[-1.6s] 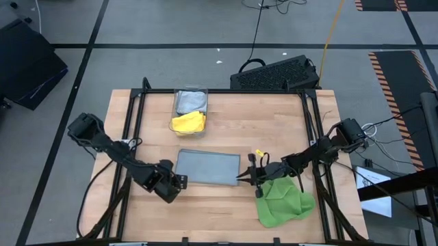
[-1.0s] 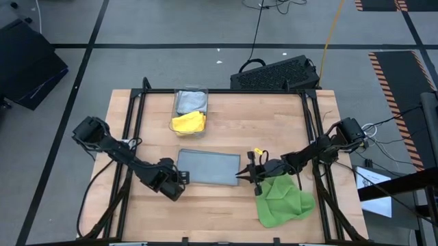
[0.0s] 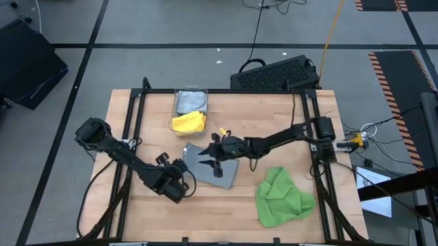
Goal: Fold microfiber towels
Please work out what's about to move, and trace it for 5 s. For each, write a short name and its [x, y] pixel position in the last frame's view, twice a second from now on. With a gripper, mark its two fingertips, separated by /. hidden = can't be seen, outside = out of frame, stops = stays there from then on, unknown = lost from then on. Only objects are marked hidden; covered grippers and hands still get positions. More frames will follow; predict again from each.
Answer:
grey microfiber towel: [209, 166] [210, 167] [211, 169] [212, 169] [212, 169] [212, 169] [214, 169] [217, 169] [225, 167] [229, 167] [229, 167]
robot's left gripper: [181, 168]/[181, 168] [187, 174]/[187, 174] [188, 175]/[188, 175] [189, 175]/[189, 175] [188, 176]/[188, 176] [189, 176]/[189, 176] [188, 175]/[188, 175] [182, 163]/[182, 163] [204, 167]/[204, 167] [215, 170]/[215, 171] [209, 158]/[209, 158]
robot's right gripper: [199, 161]/[199, 155] [199, 168]/[196, 159] [194, 165]/[188, 156] [191, 167]/[183, 159] [191, 161]/[184, 155] [190, 163]/[183, 157] [187, 157]/[187, 157] [206, 150]/[206, 150] [228, 148]/[228, 148] [233, 150]/[233, 150] [238, 153]/[238, 153]

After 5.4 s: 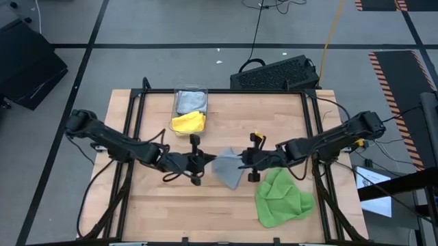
grey microfiber towel: [229, 167] [226, 176] [226, 180] [227, 171] [227, 166] [227, 169] [227, 170] stops
robot's left gripper: [216, 157]/[216, 157] [216, 162]/[216, 163] [209, 176]/[209, 177] [209, 145]/[209, 146] [214, 152]/[214, 152] [215, 173]/[215, 173] [217, 181]/[217, 182] [217, 181]/[217, 186] [220, 176]/[221, 185] [216, 176]/[217, 186] [214, 176]/[215, 185]
robot's right gripper: [238, 156]/[238, 156] [239, 166]/[239, 166] [241, 175]/[241, 175] [236, 147]/[236, 147] [237, 150]/[237, 150] [235, 167]/[235, 167] [237, 173]/[237, 173] [243, 184]/[242, 179] [245, 173]/[245, 167] [247, 177]/[247, 172] [243, 180]/[243, 179]

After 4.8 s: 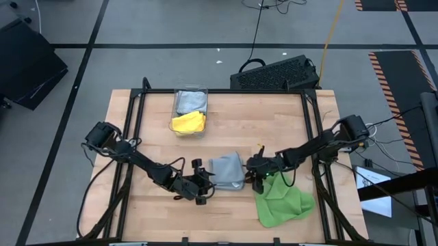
grey microfiber towel: [227, 172] [226, 174] [226, 176] [227, 176] [226, 176] [222, 174] [220, 175] [220, 178] stops
robot's left gripper: [216, 175]/[216, 184] [211, 165]/[213, 174] [210, 158]/[211, 166] [216, 154]/[215, 163] [218, 155]/[218, 156] [215, 155]/[215, 155] [205, 162]/[206, 163] [204, 167]/[204, 168] [200, 163]/[204, 170] [204, 164]/[207, 172] [204, 172]/[204, 180]
robot's right gripper: [244, 181]/[244, 177] [243, 182]/[243, 181] [242, 185]/[242, 185] [242, 185]/[242, 185] [242, 185]/[242, 185] [239, 185]/[239, 185] [234, 182]/[234, 182] [236, 189]/[236, 189] [238, 195]/[238, 191] [234, 185]/[233, 179] [219, 171]/[219, 171]

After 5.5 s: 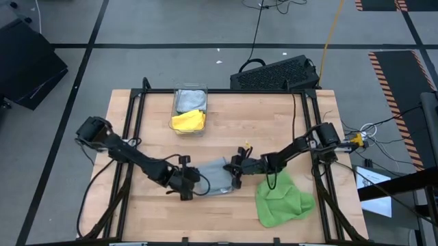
grey microfiber towel: [213, 177] [214, 176] [215, 176] [217, 177] [219, 177] [220, 177] [220, 178] [220, 180] [224, 167] [226, 153] [225, 150]
robot's left gripper: [198, 175]/[198, 179] [208, 174]/[209, 178] [204, 177]/[204, 181] [199, 163]/[202, 167] [199, 165]/[206, 174] [207, 175]/[208, 176] [211, 174]/[211, 174] [211, 171]/[211, 172] [211, 161]/[212, 164] [213, 140]/[218, 154] [222, 132]/[225, 146]
robot's right gripper: [224, 167]/[224, 167] [218, 175]/[218, 175] [219, 181]/[219, 181] [222, 165]/[223, 163] [226, 168]/[226, 163] [226, 160]/[226, 155] [225, 171]/[224, 161] [228, 173]/[227, 169] [230, 157]/[230, 157] [232, 147]/[232, 147] [231, 146]/[231, 146]

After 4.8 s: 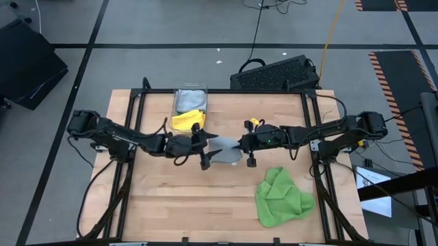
grey microfiber towel: [225, 150] [226, 150] [226, 151] [227, 150] [227, 148] [227, 152] [208, 131] [197, 110] [190, 99] stops
robot's left gripper: [218, 137]/[222, 150] [226, 136]/[226, 149] [226, 143]/[226, 147] [224, 136]/[227, 151] [230, 132]/[231, 148] [228, 147]/[228, 150] [209, 124]/[209, 125] [191, 88]/[191, 88] [193, 96]/[193, 96] [192, 101]/[192, 102] [192, 95]/[193, 97]
robot's right gripper: [231, 146]/[231, 146] [230, 146]/[230, 146] [231, 145]/[231, 145] [230, 143]/[230, 143] [230, 143]/[230, 143] [231, 144]/[231, 144] [245, 150]/[245, 142] stops

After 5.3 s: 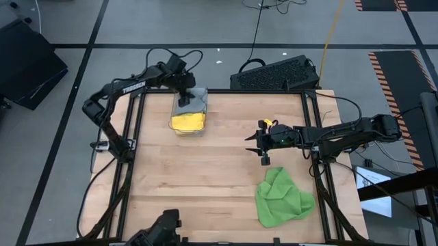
robot's left gripper: [193, 90]/[194, 98] [194, 82]/[196, 91] [195, 89]/[196, 89] [194, 96]/[195, 96] [188, 88]/[188, 89] [184, 96]/[184, 96] [186, 91]/[186, 92] [200, 90]/[200, 91] [200, 95]/[200, 95] [186, 89]/[187, 90] [183, 94]/[184, 95]

